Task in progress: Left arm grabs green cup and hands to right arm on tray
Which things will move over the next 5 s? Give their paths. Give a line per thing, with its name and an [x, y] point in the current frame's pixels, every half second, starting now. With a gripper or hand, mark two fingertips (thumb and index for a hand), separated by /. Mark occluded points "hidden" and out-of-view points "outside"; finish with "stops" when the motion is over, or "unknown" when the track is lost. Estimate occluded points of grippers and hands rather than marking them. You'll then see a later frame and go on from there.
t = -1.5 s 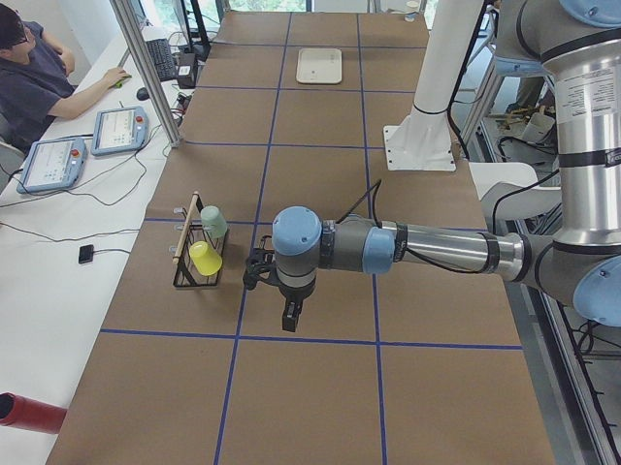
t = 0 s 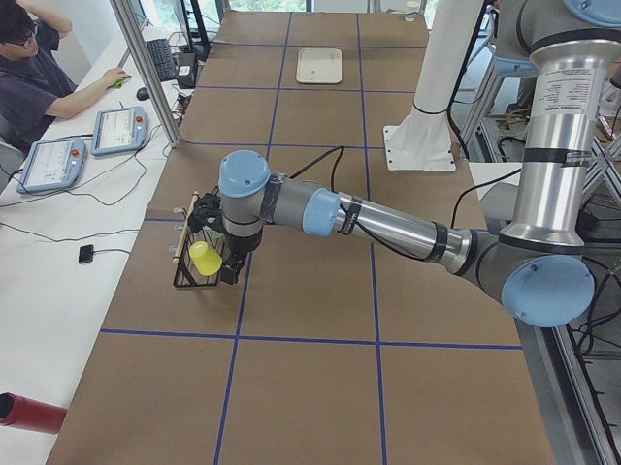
pale green cup: [213, 222] [213, 222] [213, 222] [213, 222] [213, 222] [213, 222] [213, 222] [213, 222] [210, 215] [204, 205] [206, 189]
hand on the left: [21, 10]/[14, 5] [34, 13]/[28, 7] [47, 16]/[42, 9] [60, 20]/[56, 11] [64, 22]/[60, 11] [68, 24]/[63, 10] [70, 22]/[65, 8] [76, 27]/[72, 18] [73, 30]/[68, 22] [67, 32]/[60, 22] [67, 32]/[60, 22]
robot's left gripper: [234, 280]/[251, 250] [213, 253]/[234, 227] [202, 212]/[219, 187] [201, 207]/[214, 185] [205, 219]/[218, 198] [208, 223]/[220, 203] [206, 222]/[218, 202] [206, 226]/[218, 206] [207, 222]/[217, 207] [199, 209]/[209, 195] [200, 190]/[210, 176]
robot's right gripper: [317, 0]/outside [313, 3]/outside [303, 4]/outside [297, 8]/[292, 2] stops

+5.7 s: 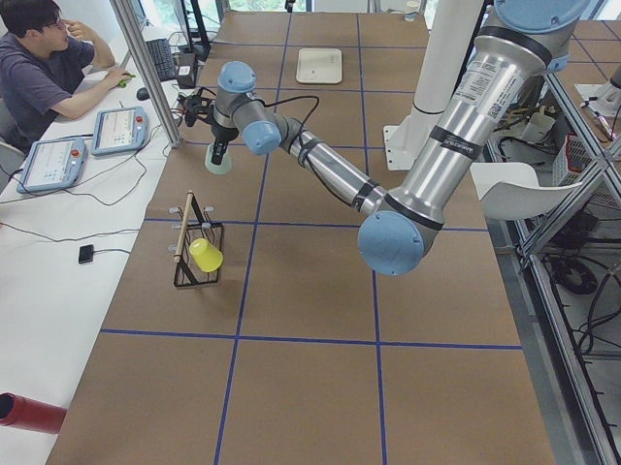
pale green cup: [218, 160] hidden hidden hidden hidden hidden hidden [325, 37] stops
robot's left gripper: [215, 164]/[220, 148] [238, 139]/[239, 121] [265, 108]/[264, 89] [298, 83]/[295, 64] [312, 71]/[310, 51] [322, 57]/[319, 37] [323, 53]/[320, 32] [323, 51]/[320, 31] [324, 49]/[320, 28] stops
robot's right gripper: [289, 14]/[286, 11] [278, 20]/[279, 22] [280, 18]/[281, 29] [292, 18]/[291, 37] [307, 17]/[304, 42] [313, 15]/[311, 42] [318, 13]/[315, 40] [320, 8]/[318, 36] [321, 10]/[319, 35] [320, 16]/[319, 34] [319, 26]/[318, 28]

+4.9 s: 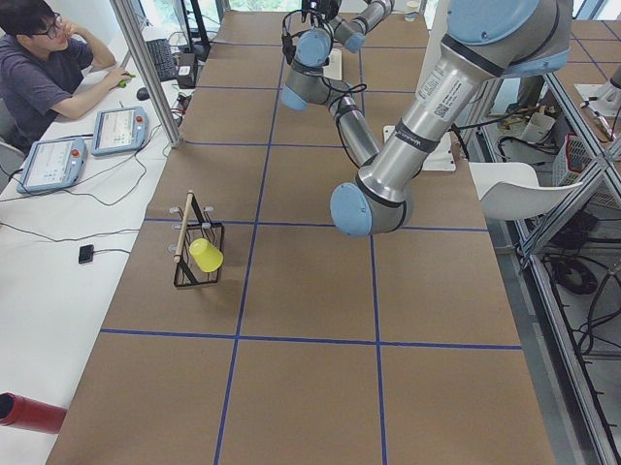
pale green cup: [325, 36] [312, 37] [299, 37] [287, 38] [283, 38] [286, 37] [295, 35] [305, 42] [316, 51] [324, 58] [324, 58]
hand on the left: [66, 37]/[58, 27] [66, 37]/[59, 28] [66, 38]/[60, 29] [68, 41]/[63, 33] [98, 68]/[102, 71] [113, 85]/[120, 93] [117, 95]/[123, 104] [118, 96]/[122, 104] [119, 93]/[121, 101] [119, 91]/[120, 98] [115, 92]/[116, 99]
robot's left gripper: [323, 50]/[320, 26] [320, 55]/[315, 25] [313, 66]/[308, 37] [297, 90]/[294, 63] [277, 114]/[276, 88] [254, 142]/[256, 117] [253, 205]/[262, 184] [259, 258]/[274, 234] [262, 280]/[279, 254] stops
robot's right gripper: [319, 26]/[319, 29] [315, 23]/[315, 24] [297, 35]/[297, 36] [282, 40]/[282, 41] [279, 39]/[279, 40] [285, 39]/[285, 38] [294, 38]/[294, 38] [306, 42]/[305, 42] [315, 53]/[315, 52] [324, 60]/[323, 58] [320, 53]/[318, 44]

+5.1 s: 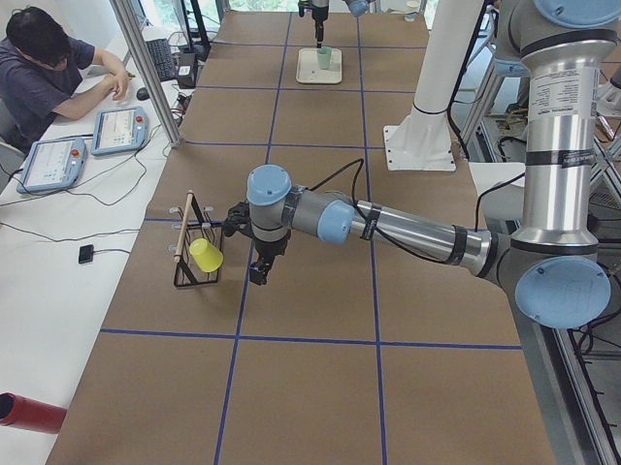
robot's left gripper: [262, 282]/[279, 256] [258, 304]/[273, 274] [255, 319]/[269, 287] [271, 339]/[282, 303] [287, 345]/[295, 307] [311, 353]/[312, 314] [305, 352]/[304, 314] [301, 350]/[302, 312] stops
robot's right gripper: [317, 48]/[316, 39] [306, 22]/[304, 12] [311, 1]/outside outside [317, 3]/outside [315, 6]/outside stops

